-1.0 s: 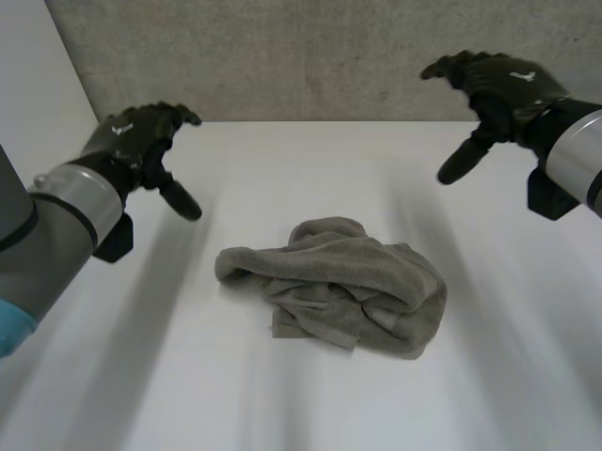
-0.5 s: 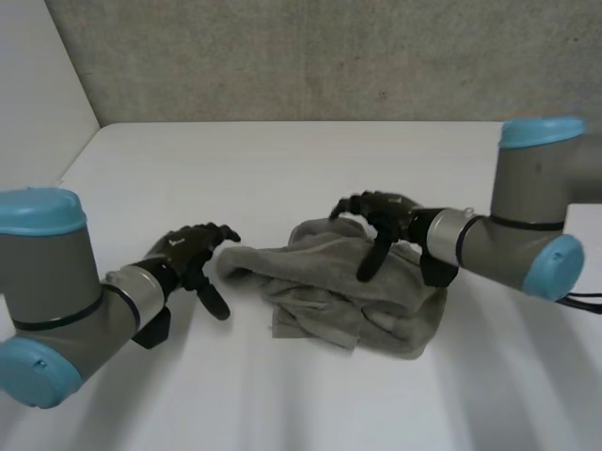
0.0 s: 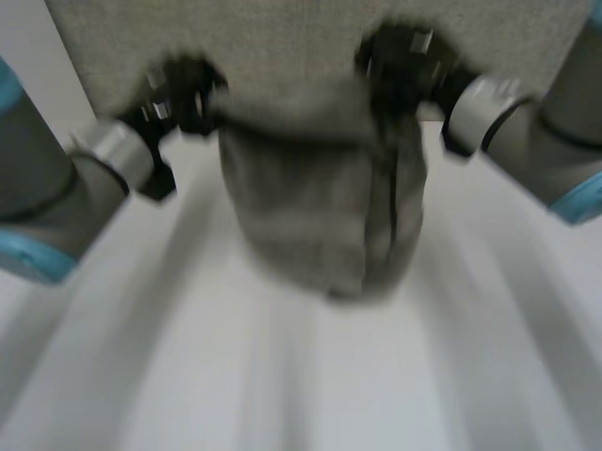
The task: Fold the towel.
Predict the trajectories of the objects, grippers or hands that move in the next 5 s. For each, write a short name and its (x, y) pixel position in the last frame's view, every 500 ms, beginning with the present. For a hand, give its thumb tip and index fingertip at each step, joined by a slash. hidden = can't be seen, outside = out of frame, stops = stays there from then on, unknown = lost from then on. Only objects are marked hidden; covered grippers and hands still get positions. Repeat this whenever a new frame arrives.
gray towel: (323, 188) (310, 122) (352, 285) (350, 280) (353, 274) (362, 266) (356, 260) (349, 255) (336, 246) (321, 237) (306, 228)
left hand: (209, 126)/(221, 99) (181, 115)/(206, 86) (226, 288)/(240, 269) (225, 257)/(235, 241) (226, 269)/(240, 248) (229, 263)/(245, 237) (209, 235)/(222, 212) (188, 207)/(198, 188) (182, 219)/(192, 197) (178, 241)/(190, 213) (175, 263)/(187, 230)
right hand: (388, 120)/(365, 80) (404, 190)/(388, 150) (437, 353)/(384, 281) (454, 376)/(409, 315) (457, 309)/(440, 289) (502, 279)/(481, 258) (505, 277)/(481, 257) (507, 276)/(481, 255) (490, 276)/(465, 255) (467, 278)/(444, 256) (445, 279)/(424, 257)

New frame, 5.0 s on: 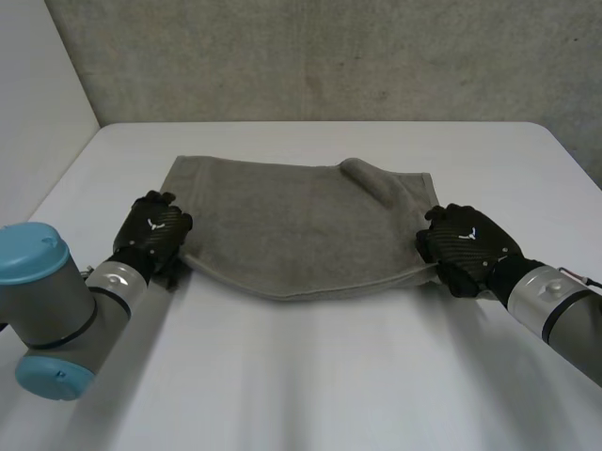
gray towel: (306, 228) (312, 229) (310, 221) (319, 212) (326, 217) (310, 243) (310, 248) (310, 249) (310, 250) (313, 251) (328, 258)
left hand: (175, 263)/(187, 230) (173, 254)/(186, 221) (170, 252)/(182, 215) (144, 234)/(154, 201) (102, 192)/(114, 164) (137, 199)/(150, 176) (151, 222)/(174, 181) (152, 236)/(176, 182) (151, 249)/(173, 182) (155, 256)/(175, 178) (179, 245)/(198, 163)
right hand: (445, 279)/(424, 257) (469, 289)/(447, 263) (490, 260)/(475, 240) (517, 226)/(504, 207) (533, 168)/(514, 149) (497, 209)/(474, 187) (481, 230)/(451, 194) (486, 248)/(460, 214) (495, 264)/(477, 237) (490, 276)/(474, 250) (424, 269)/(393, 223)

